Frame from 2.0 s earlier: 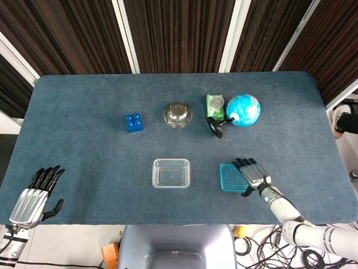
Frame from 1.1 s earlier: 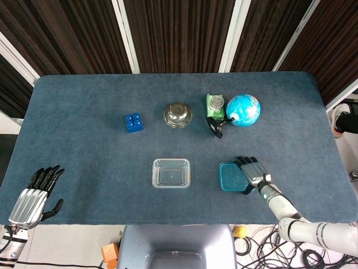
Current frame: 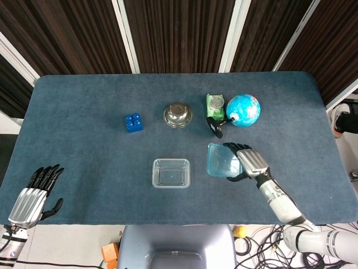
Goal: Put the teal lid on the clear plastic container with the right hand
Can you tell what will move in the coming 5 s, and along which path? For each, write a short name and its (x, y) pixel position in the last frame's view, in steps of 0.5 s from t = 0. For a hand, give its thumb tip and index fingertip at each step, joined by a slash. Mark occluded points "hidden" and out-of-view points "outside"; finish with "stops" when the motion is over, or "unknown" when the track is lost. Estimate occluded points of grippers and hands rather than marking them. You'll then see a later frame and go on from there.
teal lid: (225, 160) (191, 164) (180, 169) (175, 170) (173, 170) (171, 171) (171, 172) (171, 174) (173, 173) (173, 172) (173, 170)
right robot hand: (227, 178)/(223, 144) (194, 183)/(190, 148) (184, 187)/(180, 152) (179, 188)/(175, 154) (177, 188)/(173, 154) (175, 188)/(171, 154) (175, 189)/(170, 156) (175, 190)/(170, 157) (177, 190)/(171, 156) (179, 188)/(173, 153) (181, 185)/(174, 150)

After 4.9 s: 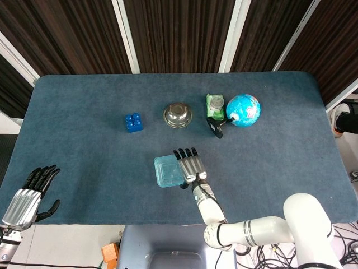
right robot hand: (180, 186)/(174, 151) (183, 183)/(176, 149) (189, 172)/(182, 152) (189, 173)/(182, 155) (189, 173)/(182, 156) (185, 173)/(177, 155) (171, 178)/(163, 161) (169, 178)/(162, 161) (169, 177)/(162, 161) (173, 178)/(165, 163) (176, 183)/(168, 169)

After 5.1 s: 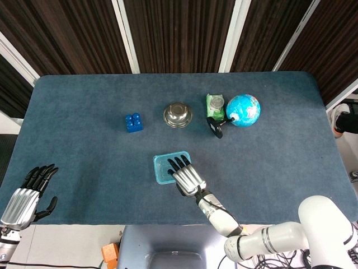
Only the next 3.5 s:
right robot hand: (177, 184)/(168, 170) (173, 188)/(163, 175) (172, 186)/(164, 173) (173, 187)/(164, 173) (173, 187)/(164, 174) (174, 187)/(165, 174) (181, 185)/(172, 169) (210, 178)/(198, 153)

